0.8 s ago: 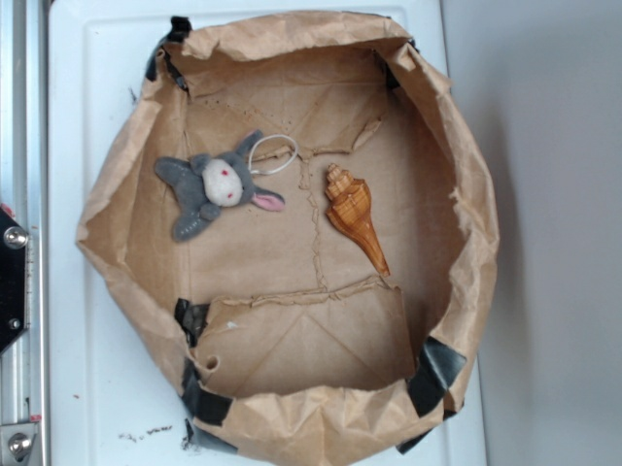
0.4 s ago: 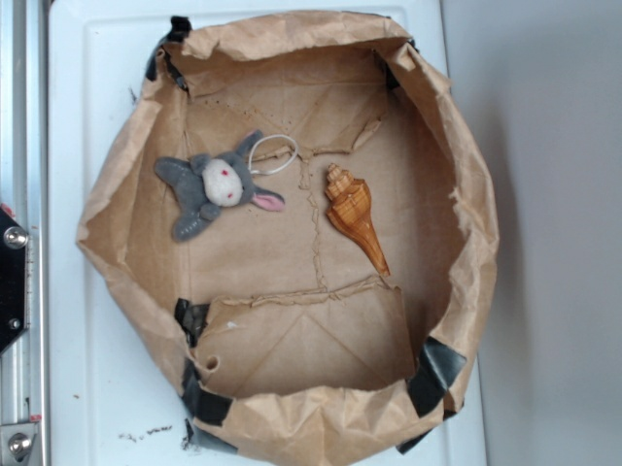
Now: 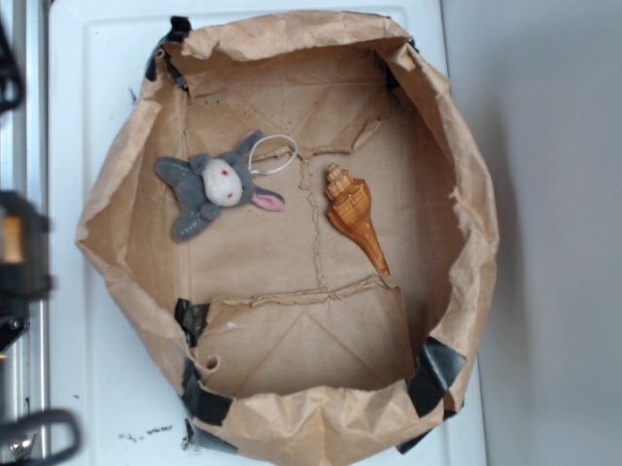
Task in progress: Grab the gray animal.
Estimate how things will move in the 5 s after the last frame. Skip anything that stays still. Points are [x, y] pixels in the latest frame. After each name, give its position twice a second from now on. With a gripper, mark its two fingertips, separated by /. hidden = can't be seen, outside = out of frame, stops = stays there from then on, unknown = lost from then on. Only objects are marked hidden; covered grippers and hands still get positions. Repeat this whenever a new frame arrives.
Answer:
gray plush bunny: [214, 186] hidden hidden [214, 186] [214, 186] [214, 186] [214, 186] [214, 186] hidden hidden [175, 180]
black robot gripper: outside outside [186, 278]/[186, 154] [237, 234]/[237, 127] [239, 227]/[239, 128] [234, 224]/[234, 137] [233, 216]/[233, 148] [232, 208]/[232, 158] [220, 206]/[220, 160] [199, 206]/[199, 153] [185, 206]/[185, 146]

